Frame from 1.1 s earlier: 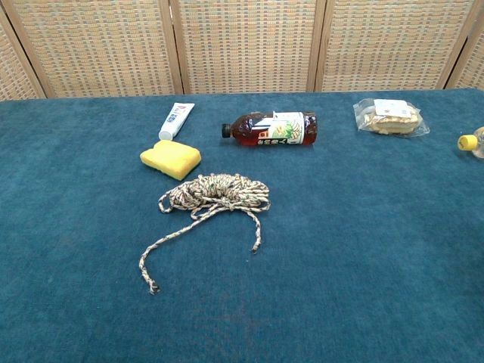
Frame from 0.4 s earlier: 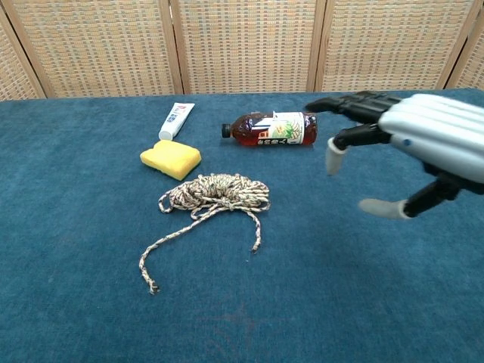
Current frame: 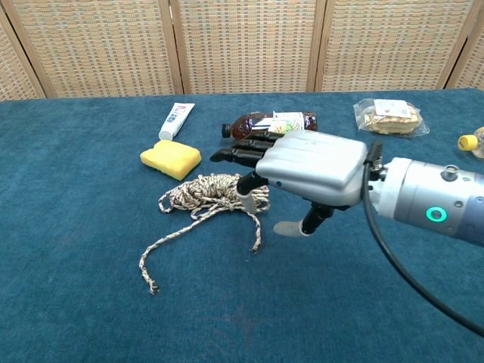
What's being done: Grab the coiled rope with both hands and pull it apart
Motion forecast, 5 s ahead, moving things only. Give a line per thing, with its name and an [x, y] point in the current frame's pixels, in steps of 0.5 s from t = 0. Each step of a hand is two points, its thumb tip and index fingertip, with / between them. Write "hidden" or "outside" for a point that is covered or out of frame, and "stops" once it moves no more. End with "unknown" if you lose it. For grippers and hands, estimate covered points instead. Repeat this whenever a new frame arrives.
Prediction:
left robot hand: outside outside outside outside outside outside outside outside outside [85, 239]/[129, 202] [117, 260]/[150, 242]
right robot hand: [275, 228]/[253, 213] [260, 236]/[245, 226] [253, 247]/[242, 240] [254, 247]/[244, 240] [256, 246]/[253, 243] [256, 246]/[254, 243] [250, 235]/[250, 231] [250, 234]/[250, 230] [257, 221]/[257, 216] [263, 216]/[263, 211] [264, 218]/[265, 213]

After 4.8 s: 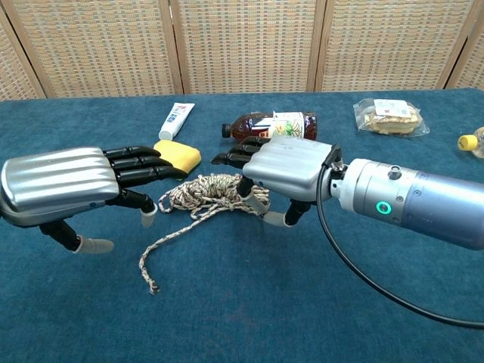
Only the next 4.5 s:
coiled speckled rope: [213, 200] [213, 200] [213, 200] [213, 200] [213, 200] [212, 197] [210, 193] [208, 190] [202, 194] [201, 197]
left robot hand: [112, 246]/[147, 225] [126, 281]/[156, 267] [135, 290]/[157, 280] [143, 283]/[151, 280] [145, 282]/[150, 280] [128, 258]/[132, 255] [50, 196]/[53, 193] [0, 157]/[3, 154] outside [0, 140]/[4, 104]
right robot hand: [264, 217]/[265, 212] [264, 220]/[265, 215] [266, 219]/[267, 214] [270, 220]/[270, 215] [270, 221]/[270, 216] [276, 213]/[276, 208] [295, 197]/[295, 191] [331, 175]/[331, 171] [368, 169]/[367, 163] [371, 174]/[361, 163]

